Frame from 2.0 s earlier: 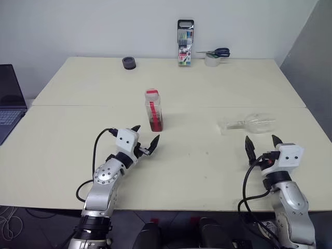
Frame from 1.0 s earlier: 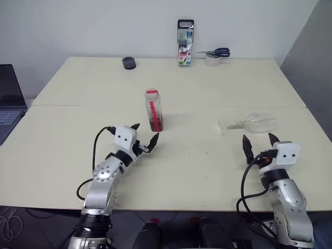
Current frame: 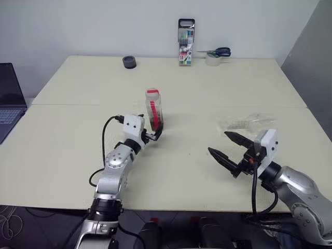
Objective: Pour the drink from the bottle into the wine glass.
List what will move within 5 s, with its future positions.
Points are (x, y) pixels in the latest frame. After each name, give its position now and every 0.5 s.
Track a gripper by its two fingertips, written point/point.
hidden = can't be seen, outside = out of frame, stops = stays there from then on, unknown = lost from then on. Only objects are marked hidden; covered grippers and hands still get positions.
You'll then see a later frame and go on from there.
clear bottle with red drink: (154, 111) (154, 111) (154, 111) (154, 111) (155, 111) (155, 111) (155, 112) (156, 114) (174, 115) (188, 122) (198, 128)
bottle cap with red stripe: (152, 94) (152, 94) (153, 94) (153, 93) (153, 93) (153, 93) (153, 95) (154, 97) (172, 97) (188, 104) (200, 112)
left gripper: (144, 114)/(163, 122) (144, 109)/(165, 115) (144, 104)/(166, 108) (145, 99)/(168, 101) (146, 98)/(166, 100) (148, 97)/(164, 99) (148, 98)/(164, 100) (154, 99)/(168, 104) (178, 100)/(188, 108) (195, 110)/(200, 119) (208, 119)/(210, 130)
right gripper: (208, 147)/(224, 132) (207, 143)/(222, 126) (206, 140)/(220, 120) (205, 134)/(218, 113) (207, 133)/(220, 112) (208, 132)/(221, 112) (208, 132)/(221, 111) (208, 129)/(222, 110) (206, 123)/(224, 107) (198, 121)/(218, 104) (190, 119)/(210, 101)

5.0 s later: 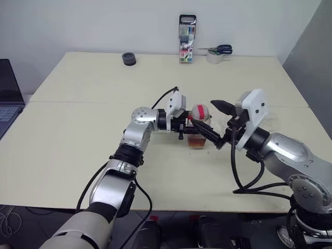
clear bottle with red drink: (198, 128) (197, 129) (197, 130) (194, 128) (194, 125) (195, 125) (195, 126) (193, 125) stops
bottle cap with red stripe: (200, 112) (199, 113) (199, 116) (196, 112) (196, 109) (197, 109) (197, 110) (196, 109) (196, 105) (197, 104) (196, 106)
left gripper: (208, 119)/(210, 130) (207, 120)/(209, 131) (208, 121)/(210, 132) (206, 118)/(208, 128) (206, 115)/(208, 125) (207, 115)/(209, 126) (207, 117)/(209, 128) (206, 116)/(208, 127) (206, 112)/(208, 122) (206, 111)/(209, 121) (205, 114)/(207, 125)
right gripper: (190, 119)/(210, 101) (188, 117)/(202, 103) (187, 120)/(193, 107) (196, 119)/(207, 96) (185, 110)/(206, 94) (183, 109)/(202, 96) (184, 114)/(196, 99) (186, 115)/(197, 99) (182, 107)/(205, 95) (185, 102)/(200, 95) (184, 108)/(193, 98)

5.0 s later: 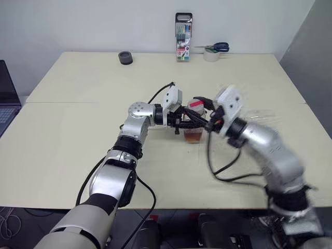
right gripper: (184, 108)/(193, 98) (183, 121)/(194, 100) (180, 105)/(198, 89) (182, 106)/(199, 89) (184, 106)/(201, 90) (187, 107)/(203, 91) (193, 112)/(209, 95) (197, 116)/(213, 98) (186, 109)/(203, 92) (190, 111)/(207, 94) (192, 113)/(210, 96)

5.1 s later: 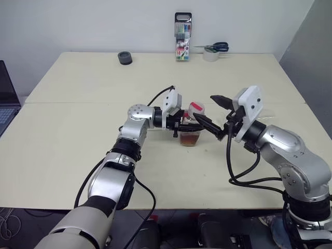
bottle cap with red stripe: (196, 109) (196, 109) (196, 109) (196, 109) (196, 109) (196, 110) (197, 111) (198, 112) (198, 112) (201, 107) (225, 124)
right gripper: (193, 113)/(210, 96) (196, 113)/(213, 96) (197, 113)/(214, 96) (197, 113)/(214, 96) (199, 114)/(215, 96) (199, 121)/(213, 102) (195, 120)/(209, 100) (190, 119)/(205, 100) (189, 116)/(199, 101) (191, 109)/(200, 97) (216, 124)/(226, 116)

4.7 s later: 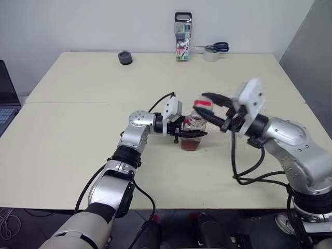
clear bottle with red drink: (193, 131) (183, 126) (167, 114) (137, 102) (116, 101) (112, 104) (110, 105) (109, 106) (111, 105) (109, 106) (106, 107)
bottle cap with red stripe: (203, 105) (240, 137) (244, 151) hidden hidden hidden hidden hidden hidden hidden hidden
left gripper: (205, 122)/(208, 133) (193, 116)/(198, 126) (172, 103)/(181, 110) (135, 90)/(148, 94) (109, 88)/(125, 90) (104, 95)/(122, 96) (102, 103)/(125, 105) (102, 114)/(125, 118) (132, 122)/(149, 134) (162, 121)/(171, 140) (170, 129)/(175, 151)
right gripper: (193, 107)/(202, 94) (231, 135)/(242, 130) (237, 150)/(255, 144) (204, 145)/(221, 131) (171, 136)/(185, 118) (163, 135)/(176, 116) (160, 135)/(174, 115) (171, 140)/(186, 121) (202, 135)/(219, 129) (224, 120)/(239, 127) (228, 115)/(242, 123)

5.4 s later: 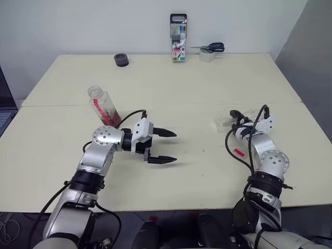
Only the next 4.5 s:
clear wine glass: (243, 120) (240, 117) (229, 114) (207, 105) (192, 105) (184, 106) (184, 106) (185, 106) (186, 106) (188, 106)
left gripper: (177, 135)/(177, 159) (176, 134)/(178, 157) (166, 133)/(173, 153) (150, 130)/(162, 146) (140, 119)/(155, 135) (137, 109)/(154, 124) (142, 99)/(160, 116) (132, 115)/(153, 127) (116, 138)/(139, 143) (103, 131)/(127, 135)
right gripper: (231, 112)/(243, 119) (228, 116)/(234, 120) (216, 122)/(223, 123) (197, 113)/(203, 114) (184, 113)/(192, 113) (174, 115)/(186, 112) (168, 120)/(187, 112) (176, 136)/(191, 123) (187, 156)/(196, 136) (175, 157)/(185, 135)

